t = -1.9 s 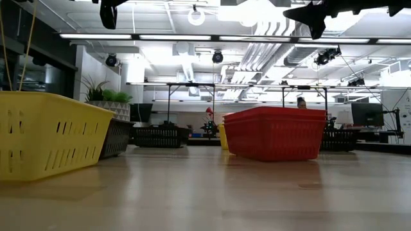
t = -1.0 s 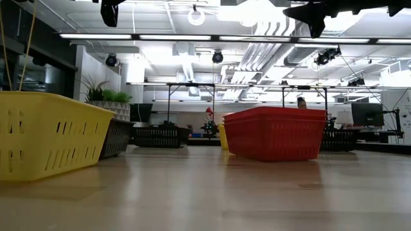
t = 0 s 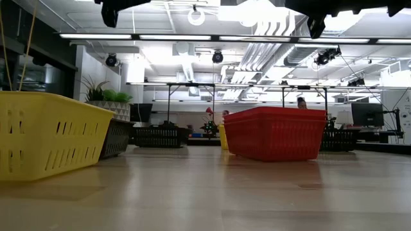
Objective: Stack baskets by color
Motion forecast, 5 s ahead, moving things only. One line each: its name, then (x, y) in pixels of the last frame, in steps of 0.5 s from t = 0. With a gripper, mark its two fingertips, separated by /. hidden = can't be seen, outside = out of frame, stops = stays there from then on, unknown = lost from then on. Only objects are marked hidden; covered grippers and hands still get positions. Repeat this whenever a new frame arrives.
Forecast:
yellow plastic basket: (46, 135) (46, 135) (46, 135) (46, 135) (46, 135) (45, 135) (42, 123) (133, 26) (219, 42) (234, 70) (232, 95)
robot's left gripper: outside (149, 21)/outside (84, 78)/(39, 55) (86, 112)/(54, 104) (78, 119)/(45, 114) (72, 134)/(53, 134) (62, 124)/(60, 123) (164, 3)/(164, 3) (218, 48)/(218, 48) (222, 88)/(222, 88) (220, 102)/(220, 102)
robot's right gripper: (286, 5)/(286, 5) (286, 5)/(286, 5) (286, 10)/(286, 10) (287, 10)/(287, 10) (287, 11)/(287, 11) (287, 12)/(287, 12) (287, 12)/(287, 12) outside outside outside outside

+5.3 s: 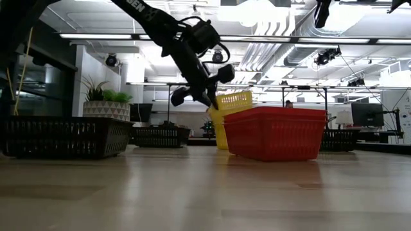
yellow plastic basket: (231, 110) (225, 118) (227, 121) (225, 132) stops
yellow plastic basket: (238, 137) (226, 137) stops
robot's left gripper: (216, 108)/(216, 108) (212, 114)/(212, 114) (217, 115)/(217, 115) (215, 114)/(221, 111) (218, 55)/(225, 46) outside outside outside outside outside outside

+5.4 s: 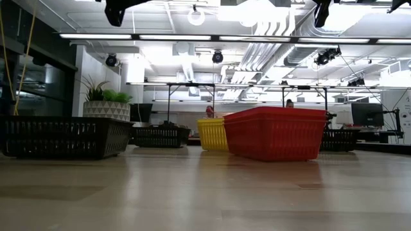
black plastic basket: (68, 137) (68, 137) (68, 137) (69, 137) (86, 132) (127, 118) (167, 104) (169, 111) (171, 115) (172, 117) (173, 119)
black plastic basket: (161, 137) (161, 137) (161, 137) (161, 137) (161, 137) (161, 137) (161, 137) (164, 137) (169, 138) stops
robot's left gripper: outside (108, 67)/(100, 56) (105, 122)/(94, 121) (99, 141)/(91, 143) (129, 117)/(129, 117) (178, 67)/(178, 67) (173, 100)/(173, 100) (173, 108)/(173, 108) (181, 113)/(181, 113) (180, 114)/(180, 114) (183, 116)/(183, 116)

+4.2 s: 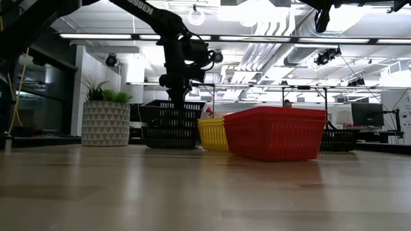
black plastic basket: (172, 116) (173, 118) (173, 123) (173, 128) (173, 128) (173, 128) (171, 131) (170, 135) stops
robot's left gripper: (181, 113)/(181, 113) (181, 116)/(181, 116) (185, 116)/(185, 116) (189, 109)/(185, 111) (207, 77)/(207, 77) (193, 89)/(193, 89) (194, 116)/(194, 116) (204, 71)/(204, 71) outside outside outside
robot's right gripper: outside outside outside outside outside outside outside outside outside outside (288, 43)/(288, 43)

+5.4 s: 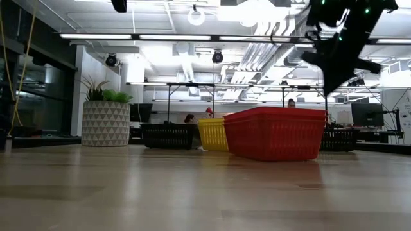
black plastic basket: (329, 140) (329, 140) (329, 140) (328, 139) (308, 119) (267, 89) (226, 59) (191, 71) (171, 94) (168, 102) (173, 107)
robot's right gripper: (323, 95)/(324, 95) (340, 114)/(357, 113) (345, 139)/(366, 141) (348, 142)/(359, 142) (331, 120)/(331, 120) (299, 56)/(299, 56) (248, 66)/(248, 66) (208, 92)/(208, 92) (197, 108)/(197, 108) (192, 117)/(192, 117) (197, 119)/(197, 119)

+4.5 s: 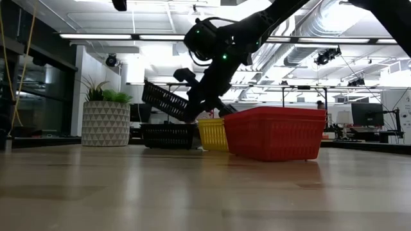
yellow plastic basket: (225, 133) (225, 133) (225, 133) (228, 132) (232, 131) (235, 130) (236, 132) (241, 132) (248, 132) hidden hidden
yellow plastic basket: (225, 137) (225, 137) (225, 137) (228, 137) (233, 136) (236, 135) (237, 137) (242, 137) (249, 136) hidden hidden
black plastic basket: (170, 135) (170, 135) (170, 135) (172, 134) (175, 132) (178, 130) (177, 133) (178, 133) (181, 130) (184, 135) (184, 135)
black plastic basket: (170, 138) (170, 138) (170, 138) (171, 137) (175, 136) (177, 135) (177, 137) (178, 137) (180, 135) (184, 139) (184, 139)
black plastic basket: (168, 102) (173, 107) (176, 107) (176, 109) (176, 113) (174, 116) (171, 116) (174, 117) (180, 116) stops
robot's right gripper: (192, 117)/(192, 117) (197, 119)/(197, 119) (203, 120)/(203, 120) (199, 126)/(199, 126) (200, 131)/(200, 131) (197, 128)/(197, 128) (197, 129)/(197, 129) (199, 129)/(199, 129) (196, 124)/(205, 129) (195, 112)/(206, 118) (214, 100)/(218, 101)

